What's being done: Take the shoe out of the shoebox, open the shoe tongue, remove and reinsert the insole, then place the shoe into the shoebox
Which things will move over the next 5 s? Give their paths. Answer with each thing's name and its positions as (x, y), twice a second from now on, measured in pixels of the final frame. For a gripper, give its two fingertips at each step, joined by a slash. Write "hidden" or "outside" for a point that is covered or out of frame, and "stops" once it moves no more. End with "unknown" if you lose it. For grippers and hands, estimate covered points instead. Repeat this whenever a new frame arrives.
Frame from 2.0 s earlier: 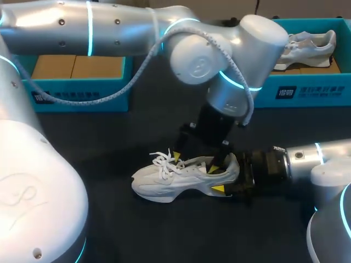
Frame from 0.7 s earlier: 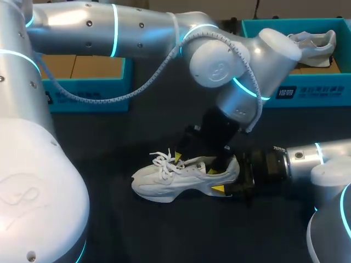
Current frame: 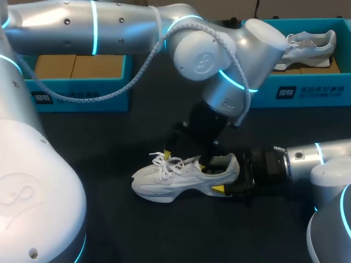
robot's left gripper: (167, 159)/(192, 169) (172, 160)/(190, 166) (186, 161)/(194, 164) (188, 163)/(189, 164) (170, 164)/(172, 164) (148, 171)/(150, 171) (140, 179)/(148, 178) (124, 181)/(141, 176) (133, 158)/(152, 155) (152, 142)/(158, 143) (183, 139)/(184, 140)

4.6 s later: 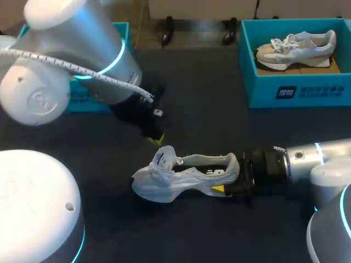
robot's left gripper: (159, 140)/(160, 141) (191, 135)/(192, 135) (204, 130)/(204, 130) (206, 140)/(206, 141) (209, 142)/(209, 143) (206, 154)/(206, 155) (208, 155)/(208, 155) (209, 165)/(209, 166) (207, 175)/(207, 175) (199, 180)/(199, 181) (194, 184)/(194, 185)

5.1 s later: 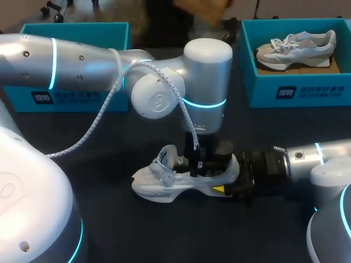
blue and black insole: (189, 176) (189, 176) (189, 176) (189, 176) (189, 174) (190, 171) (191, 170) stops
robot's left gripper: (193, 185)/(193, 185) (193, 181)/(192, 190) (191, 176)/(191, 186) (191, 177)/(191, 178) (189, 173)/(190, 174) (185, 166)/(185, 167) (187, 163)/(187, 164) (197, 153)/(199, 163) (202, 152)/(203, 165) (206, 159)/(208, 170) (210, 165)/(210, 165)

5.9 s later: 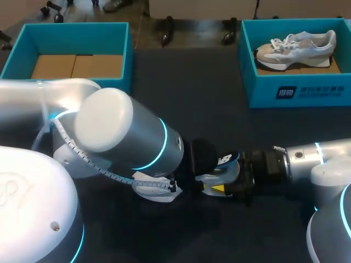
blue and black insole: (193, 170) (193, 170) (193, 170) (193, 170) (193, 170) (193, 170) (193, 170) (193, 169) (195, 167) (197, 166) (199, 166)
robot's left gripper: (201, 168)/(203, 185) (196, 169)/(198, 183) (193, 168)/(195, 183) (199, 167)/(203, 182) (206, 163)/(210, 178) (208, 165)/(212, 177) (210, 163)/(213, 171) (211, 161)/(214, 168) (217, 157)/(218, 158) (221, 153)/(224, 161) (214, 157)/(217, 166)

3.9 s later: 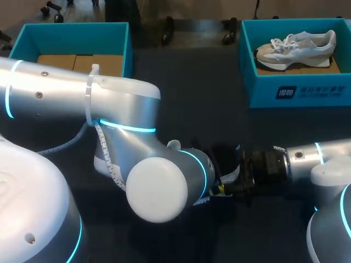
blue and black insole: (195, 167) (197, 166) (199, 166) (201, 165) (202, 164) (203, 163) (219, 147) (237, 133) (243, 112) (228, 104) (226, 91)
robot's left gripper: (215, 160)/(216, 161) (221, 153)/(223, 156) (215, 157)/(219, 167) (211, 154)/(214, 164) (216, 155)/(219, 162) (222, 155)/(222, 157) (235, 134)/(236, 136) (255, 125)/(256, 126) (262, 103)/(263, 105) (245, 96)/(246, 98) (245, 83)/(246, 85)

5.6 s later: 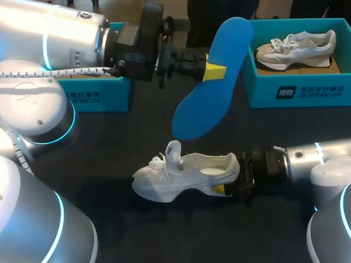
blue and black insole: (212, 82) (206, 71) (190, 69) (184, 75) (187, 77) stops
robot's left gripper: (224, 70)/(224, 71) (216, 58)/(216, 60) (196, 55)/(195, 56) (194, 63)/(194, 65) stops
robot's right gripper: (212, 187)/(211, 166) (212, 187)/(211, 166) (212, 187)/(211, 166) (212, 187)/(211, 166) (212, 188)/(211, 166) (220, 188)/(218, 162) (228, 183)/(224, 158) (225, 178)/(222, 154) (222, 174)/(222, 151) (225, 175)/(225, 149) (222, 173)/(221, 148)

